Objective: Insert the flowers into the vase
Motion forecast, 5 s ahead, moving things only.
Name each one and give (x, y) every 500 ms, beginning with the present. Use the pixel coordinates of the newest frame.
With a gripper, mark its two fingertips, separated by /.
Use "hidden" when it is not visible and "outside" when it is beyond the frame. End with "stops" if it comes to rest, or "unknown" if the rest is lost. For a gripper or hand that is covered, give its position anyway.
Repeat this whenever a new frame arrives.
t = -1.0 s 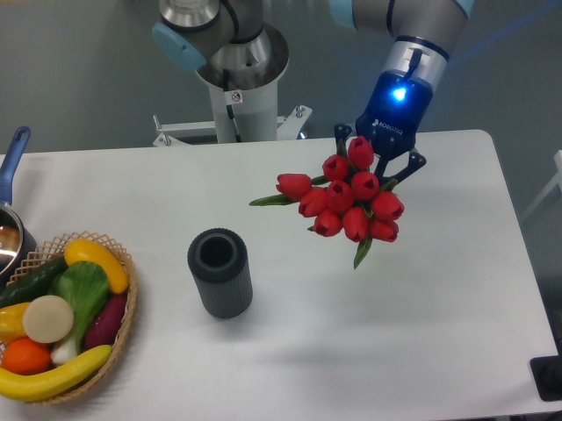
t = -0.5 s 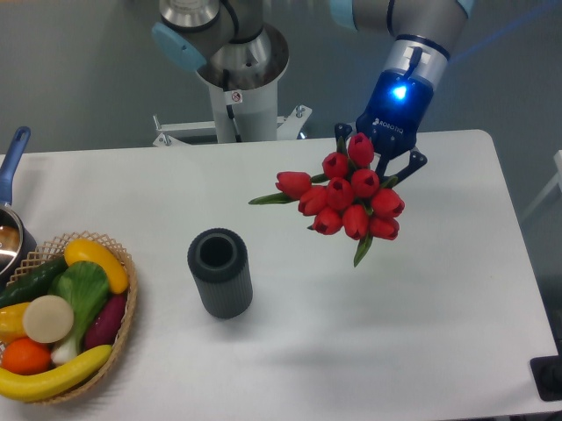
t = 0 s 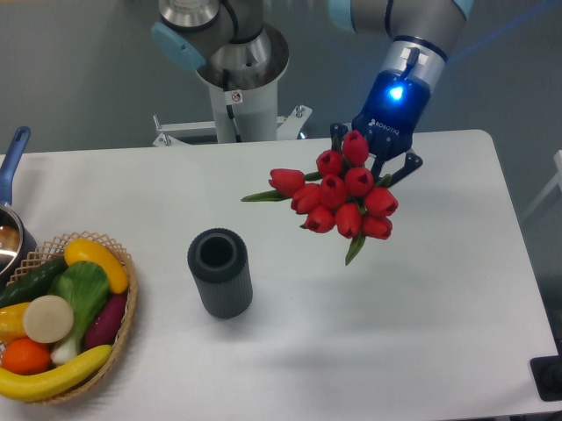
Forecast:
red tulip bouquet: (337, 193) (288, 176) (249, 169) (210, 162) (194, 168) (198, 190) (205, 210) (202, 230) (203, 239) (213, 241) (220, 242)
gripper: (355, 208)/(343, 202) (312, 208)/(300, 201) (240, 213)/(230, 203) (200, 199)/(191, 188) (196, 204)/(187, 194) (202, 223)/(193, 211) (206, 238)/(197, 226) (205, 252)/(196, 240) (207, 259)/(197, 246) (213, 267)/(195, 242) (233, 271)/(199, 226)

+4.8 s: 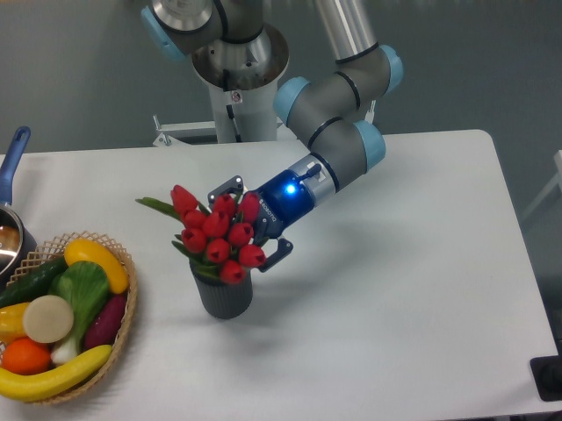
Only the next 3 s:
red tulip bouquet: (219, 241) (221, 244) (220, 246) (214, 254) (208, 263) (201, 276) (195, 290)
dark grey ribbed vase: (220, 273) (217, 271) (217, 271) (211, 280) (205, 290) (199, 301) (195, 312)
gripper: (227, 272)/(196, 230) (236, 268)/(201, 225) (242, 268)/(207, 226) (257, 258)/(220, 220) (334, 212)/(290, 189) (395, 163)/(345, 152) (404, 139)/(363, 124)

